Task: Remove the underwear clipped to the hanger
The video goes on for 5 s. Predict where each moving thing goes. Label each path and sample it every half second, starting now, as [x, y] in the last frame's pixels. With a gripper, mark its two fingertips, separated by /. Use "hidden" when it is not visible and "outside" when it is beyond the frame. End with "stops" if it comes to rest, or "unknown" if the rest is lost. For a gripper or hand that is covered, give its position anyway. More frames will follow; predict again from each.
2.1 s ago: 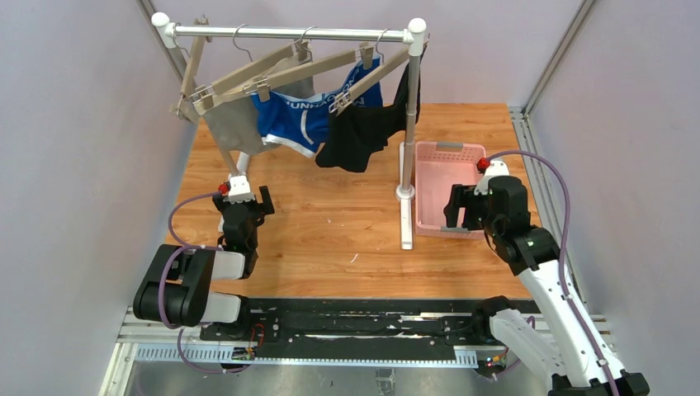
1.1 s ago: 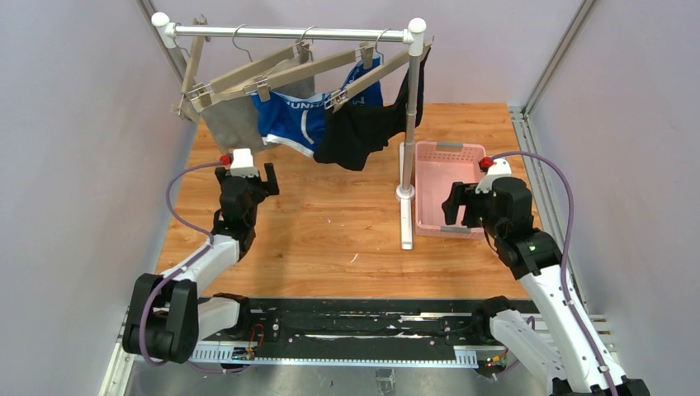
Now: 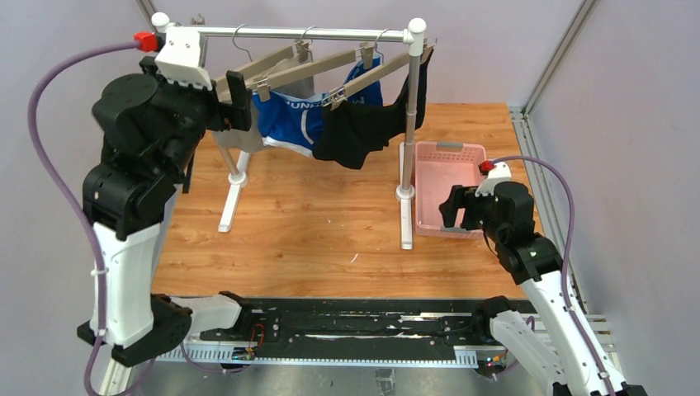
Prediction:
grey underwear: [252, 107] [252, 107] [252, 107] [253, 107] [261, 100] [256, 90] [258, 86] [252, 139] [265, 210] [299, 251] [336, 244]
beige clip hanger: [249, 72] [249, 72] [250, 72] [252, 70] [257, 66] [249, 57] [246, 55] [242, 110] [260, 182] [299, 226] [328, 221]
robot's left gripper: [203, 79]/[252, 88] [186, 72]/[231, 74] [202, 74]/[241, 78] [218, 71]/[248, 76] [235, 78]/[251, 81] [246, 78]/[247, 78] [239, 68]/[241, 69] [239, 119]/[240, 119] [263, 205]/[264, 205] [290, 241]/[291, 241] [316, 235]/[316, 235]
robot's right gripper: [441, 206]/[470, 203] [442, 208]/[471, 204] [441, 208]/[470, 205] [440, 208]/[469, 205] [440, 206]/[469, 203] [439, 209]/[467, 206] [438, 208]/[466, 205] [437, 208]/[465, 205] [427, 202]/[454, 198] [408, 193]/[429, 183] [397, 199]/[403, 177]

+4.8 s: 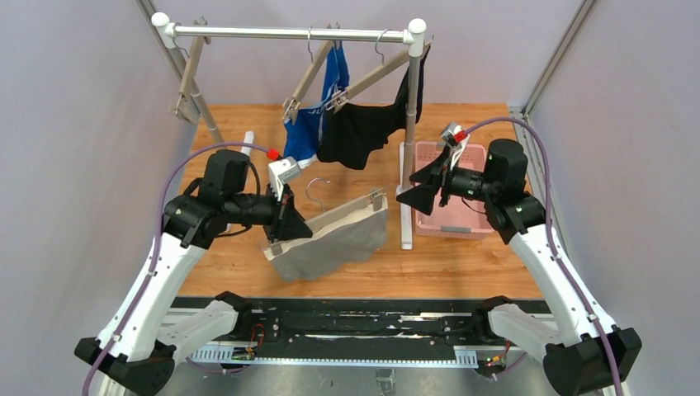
grey underwear: [334, 242] [342, 247] [342, 242] [341, 247] [305, 267] [333, 246] [309, 242] [346, 248] [337, 243] [352, 241] [355, 236]
beige clip hanger: [326, 219] [334, 224] [337, 221] [337, 220] [338, 217] [343, 191] [356, 178] [363, 173] [365, 171] [367, 168] [369, 165]
robot's left gripper: [312, 232]/[312, 233] [319, 238]/[319, 238] [320, 233]/[321, 234] [321, 233]/[321, 233] [321, 233]/[321, 234] [325, 206]/[326, 206] [339, 198]/[339, 198] [345, 197]/[345, 197] [348, 194]/[349, 195] [352, 191]/[352, 192] [350, 193]/[353, 202]
robot's right gripper: [397, 197]/[409, 178] [394, 204]/[397, 180] [392, 214]/[393, 189] [384, 213]/[385, 197] [381, 215]/[382, 194] [386, 207]/[394, 185] [357, 203]/[364, 183] [356, 185]/[364, 163] [355, 177]/[360, 161] [351, 169]/[352, 167] [349, 171]/[349, 168]

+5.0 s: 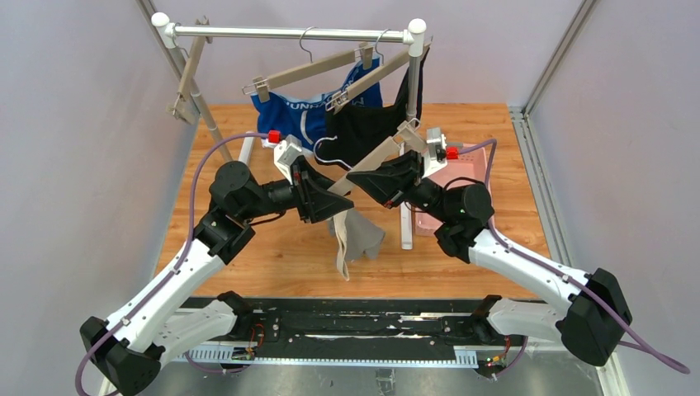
grey underwear: [355, 235] [347, 234] [356, 235] [345, 263] [343, 268] stops
beige clip hanger: [369, 165] [377, 165] [377, 165] [377, 166] [377, 168] [375, 169] [355, 170] [294, 191] [244, 209] [221, 207] [222, 177]
robot's left gripper: [350, 194]/[353, 203] [338, 199]/[345, 217] [338, 204]/[343, 216] [338, 205]/[341, 216] [340, 194]/[345, 209] [347, 201]/[347, 203] [340, 202]/[340, 203] [276, 227]/[277, 227] [237, 245]/[238, 245] [219, 242]/[220, 243] [218, 205]/[220, 205]
robot's right gripper: [349, 170]/[350, 168] [357, 169]/[358, 166] [358, 169]/[359, 167] [359, 171]/[360, 168] [357, 174]/[357, 171] [353, 177]/[354, 174] [347, 193]/[352, 172] [347, 242]/[358, 223] [347, 274]/[357, 253] [351, 277]/[353, 274] [364, 256]/[365, 255]

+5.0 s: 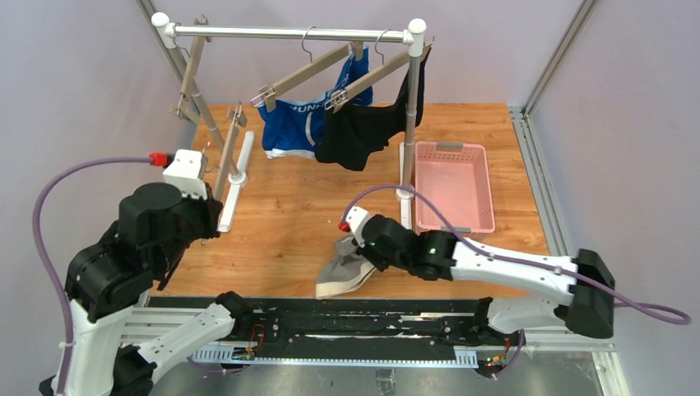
grey underwear: [349, 269] [424, 227] [450, 201] [465, 182] [457, 190] [449, 197] [442, 203] stops
beige clip hanger: [222, 175] [236, 139] [232, 100] [228, 71] [224, 69] [220, 67] stops
robot's left gripper: [220, 201]/[221, 201] [230, 162]/[231, 162] [227, 132]/[228, 132] [227, 100]/[229, 101] [235, 89]/[236, 89] [220, 86]/[221, 86] [201, 84]/[229, 84] [185, 84]/[218, 84] [231, 60]/[261, 69] [264, 60]/[291, 71] [276, 64]/[299, 74]
robot's right gripper: [366, 250]/[367, 249] [423, 189]/[424, 188] [478, 144]/[480, 143] [471, 141]/[473, 141] [452, 168]/[454, 168] [446, 174]/[458, 172] [440, 174]/[465, 168] [442, 171]/[468, 164] [434, 175]/[462, 166] stops

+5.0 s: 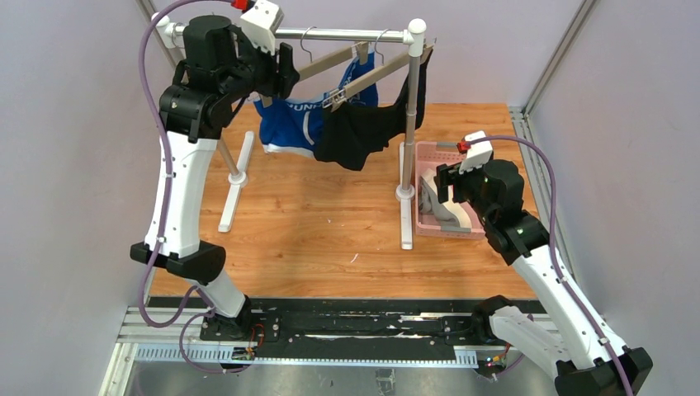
blue underwear: [314, 113] [322, 89] [313, 86] [297, 136] [283, 206] [309, 240] [335, 251] [346, 250] [347, 246] [329, 256] [313, 266]
beige clip hanger: [311, 69] [301, 55] [293, 50] [286, 97] [278, 176] [305, 212] [326, 221] [333, 219] [336, 215] [338, 219] [341, 210]
robot's left gripper: [277, 65]/[299, 75] [295, 78]/[296, 79] [287, 73]/[288, 73] [277, 117]/[278, 118] [266, 201]/[267, 201] [292, 229]/[292, 230] [306, 236]/[306, 236] [309, 232]/[309, 233] [313, 227]/[313, 228] [315, 233]/[315, 234] [317, 223]/[317, 224]
robot's right gripper: [436, 177]/[464, 167] [439, 176]/[468, 166] [440, 177]/[470, 168] [440, 177]/[469, 168] [424, 183]/[453, 171] [397, 189]/[417, 167] [388, 201]/[392, 169] [386, 206]/[384, 177] [383, 210]/[382, 191] [380, 205]/[379, 202] [383, 213]/[388, 184]

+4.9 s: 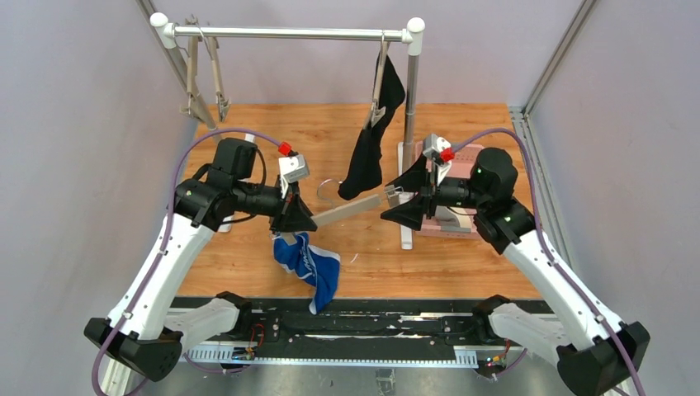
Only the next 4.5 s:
blue underwear: [310, 267] [337, 259] [346, 258] [358, 257] [361, 258] [363, 258] [365, 258] [367, 262] [368, 267] [370, 271]
beige clip hanger: [339, 213] [353, 187] [378, 180] [387, 174] [392, 173] [397, 170] [398, 172] stops
robot's left gripper: [317, 226]/[317, 227] [331, 203]/[332, 204] [357, 195]/[357, 196] [367, 193]/[367, 193] [371, 197]/[371, 198] [375, 196]/[375, 196] [372, 197]/[375, 205] [362, 203]/[366, 216] [363, 214]/[364, 216] [362, 196]/[366, 209]
robot's right gripper: [381, 215]/[384, 188] [398, 200]/[415, 178] [396, 190]/[408, 171] [396, 180]/[404, 160] [392, 173]/[394, 161] [388, 168]/[388, 166] [388, 170]/[388, 168] [393, 173]/[393, 170] stops

